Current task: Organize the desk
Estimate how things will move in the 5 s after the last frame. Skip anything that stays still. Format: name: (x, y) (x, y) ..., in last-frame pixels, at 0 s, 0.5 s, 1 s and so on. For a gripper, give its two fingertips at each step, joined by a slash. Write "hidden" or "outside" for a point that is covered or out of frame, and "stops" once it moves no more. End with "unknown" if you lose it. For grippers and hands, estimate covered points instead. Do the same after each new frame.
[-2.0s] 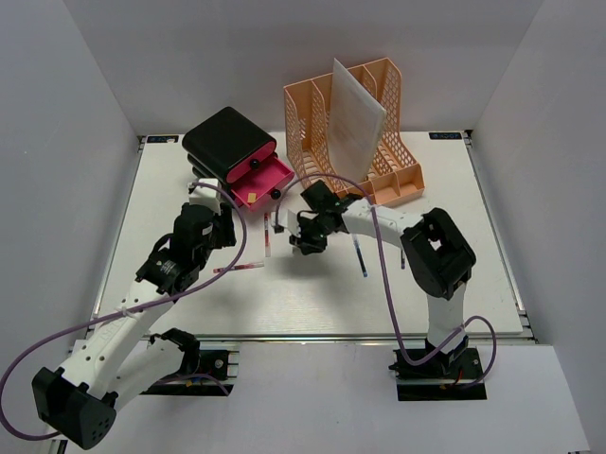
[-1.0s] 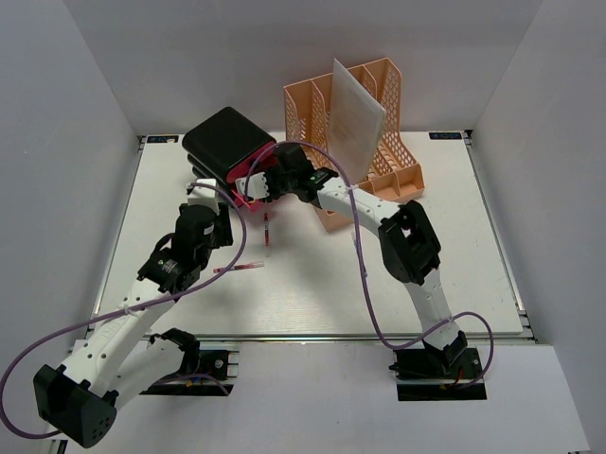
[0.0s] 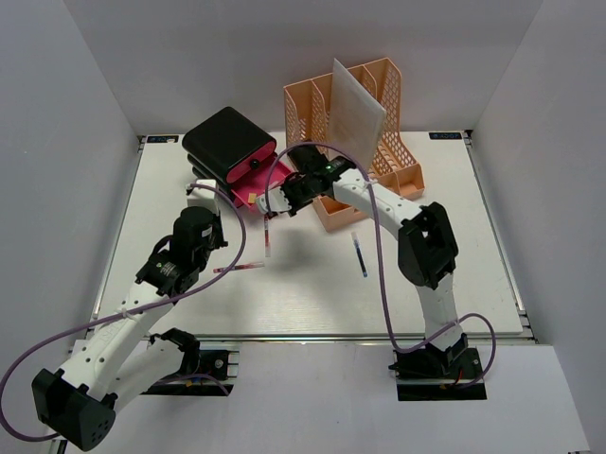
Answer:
pink middle drawer: (260, 182) (258, 180) (253, 176) (250, 171) stops
robot's left gripper: (216, 222)/(218, 222) (214, 222)/(219, 222) (214, 222)/(220, 222) (214, 222)/(220, 222) (212, 222)/(225, 222) (237, 228)/(253, 228) (250, 219)/(267, 213) (256, 203)/(270, 197) (256, 200)/(270, 195) (258, 192)/(272, 187) (249, 190)/(263, 184)
robot's right gripper: (284, 202)/(284, 202) (282, 194)/(282, 194) (272, 176)/(272, 176) (267, 169)/(267, 169) (268, 173)/(268, 173) (292, 193)/(301, 162) (351, 204)/(351, 204) (362, 196)/(362, 196) stops

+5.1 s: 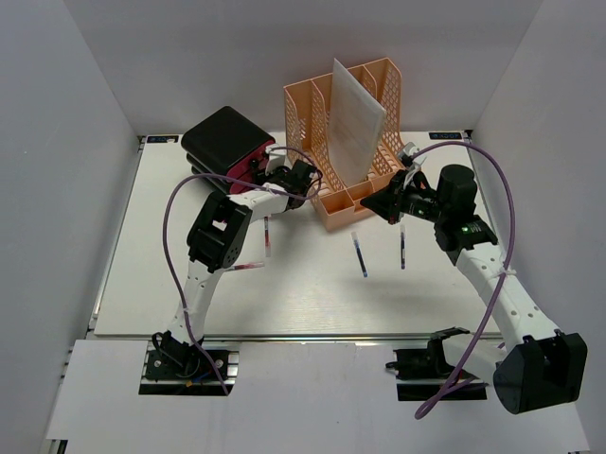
red pen: (267, 235) (267, 235) (267, 235) (267, 235) (267, 235) (267, 235) (267, 235) (267, 235) (267, 234) (269, 225) (272, 216)
robot's left gripper: (249, 189)/(263, 184) (253, 187)/(260, 185) (257, 196)/(265, 192) (263, 204)/(272, 200) (265, 214)/(281, 209) (283, 223)/(283, 223) (269, 235)/(278, 237) (262, 231)/(273, 233) (266, 236)/(269, 236) (276, 237)/(277, 237) (273, 206)/(274, 207)
robot's right gripper: (361, 200)/(361, 200) (361, 200)/(361, 200) (361, 201)/(361, 201) (360, 204)/(360, 204) (362, 205)/(366, 199) (371, 201)/(374, 198) (374, 200)/(377, 197) (375, 200)/(377, 197) (376, 200)/(379, 197) stops

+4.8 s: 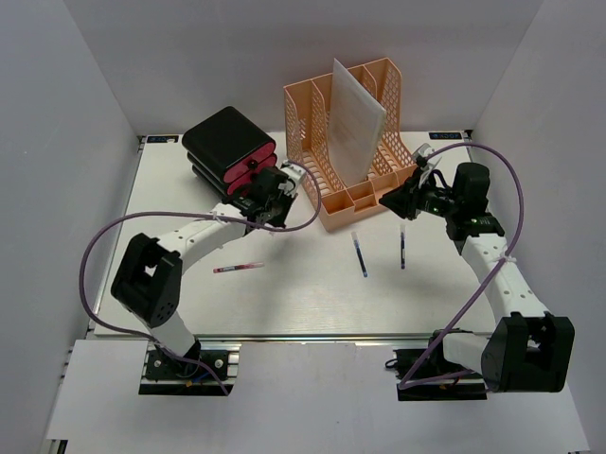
blue pen: (360, 254) (360, 254) (360, 254) (360, 254) (360, 254) (360, 254) (360, 254) (360, 254) (360, 256) (325, 233) hidden
robot's left gripper: (281, 215)/(283, 216) (257, 193)/(258, 194) (254, 190)/(256, 191) (253, 182)/(257, 185) (253, 180)/(253, 180) (227, 214)/(250, 216) (209, 229)/(234, 229) (206, 228)/(231, 227) (206, 228)/(231, 227) (204, 229)/(229, 227) (198, 228)/(223, 225)
robot's right gripper: (379, 199)/(382, 196) (380, 198)/(382, 196) (380, 199)/(382, 196) (381, 198)/(384, 195) (380, 202)/(385, 197) (364, 230)/(372, 222) (362, 258)/(372, 248) (355, 261)/(364, 254) (360, 257)/(360, 257) (332, 237)/(332, 237) (292, 199)/(292, 199)

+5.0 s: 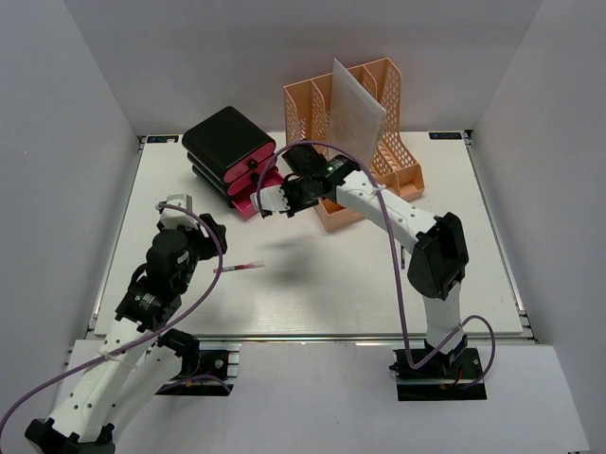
robot's left gripper: (198, 228)/(223, 225) (198, 228)/(223, 226) (199, 228)/(224, 226) (223, 229)/(224, 229) (238, 255)/(253, 244) (239, 270)/(246, 256) (240, 272)/(242, 263) (240, 269)/(242, 257) (237, 272)/(238, 260) (237, 270)/(237, 268) (238, 256)/(239, 255)
robot's right gripper: (294, 201)/(294, 201) (270, 189)/(269, 189) (264, 185)/(262, 181) (267, 186)/(267, 186) (316, 207)/(327, 188) (346, 214)/(346, 214) (352, 214)/(352, 214) (356, 211)/(356, 211) (359, 208)/(359, 208) (362, 206)/(362, 206) (364, 207)/(364, 207)

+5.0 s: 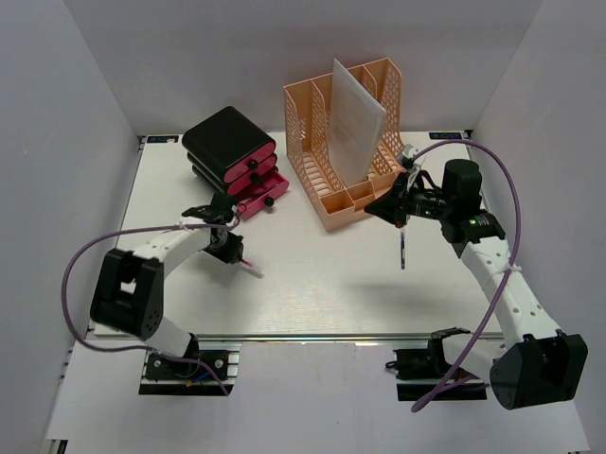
red pen: (241, 262) (252, 212) hidden hidden hidden hidden hidden hidden hidden hidden hidden
dark purple pen: (402, 247) (402, 247) (402, 247) (402, 247) (402, 247) (402, 247) (402, 247) (402, 247) (402, 247) (403, 254) (358, 221)
robot's left gripper: (238, 259)/(239, 258) (254, 207)/(255, 207) (261, 183)/(262, 184) (260, 177)/(261, 178) (260, 175)/(266, 181) (248, 181)/(258, 186) (227, 208)/(250, 217) (222, 206)/(247, 215) (221, 205)/(245, 214) (218, 204)/(243, 213) (204, 204)/(230, 210)
robot's right gripper: (364, 207)/(364, 207) (366, 207)/(366, 207) (367, 207)/(367, 207) (367, 207)/(367, 207) (366, 210)/(370, 205) (382, 217)/(393, 209) (401, 252)/(409, 248) (400, 256)/(408, 253) (401, 245)/(404, 244) (402, 255)/(402, 255) (361, 222)/(361, 222)

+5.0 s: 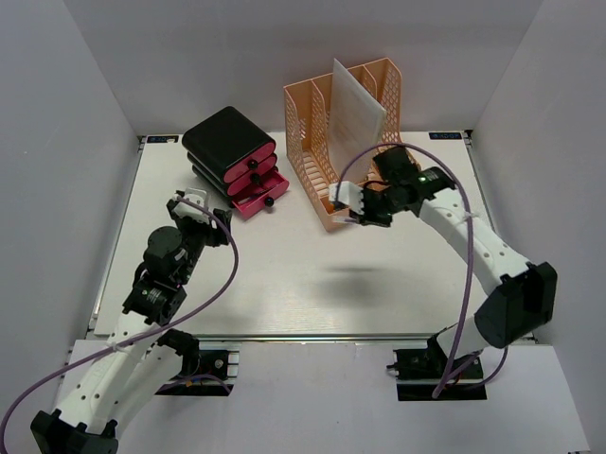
dark purple pen: (358, 221) hidden hidden hidden hidden (259, 197) hidden hidden hidden hidden hidden
robot's left gripper: (204, 204)/(230, 210) (198, 202)/(225, 208) (196, 201)/(223, 206) (196, 202)/(224, 207) (196, 202)/(224, 207) (244, 215)/(244, 215) (276, 215)/(276, 215) (268, 211)/(268, 211) (252, 200)/(261, 205) (244, 198)/(255, 206) (250, 203)/(252, 205)
robot's right gripper: (361, 222)/(361, 222) (285, 184)/(285, 184) (265, 187)/(265, 187) (260, 188)/(259, 187) (262, 194)/(261, 194) (286, 184)/(286, 184) (358, 200)/(358, 200) (372, 194)/(372, 194) (373, 195)/(373, 195) (377, 194)/(377, 194) (382, 192)/(382, 192)

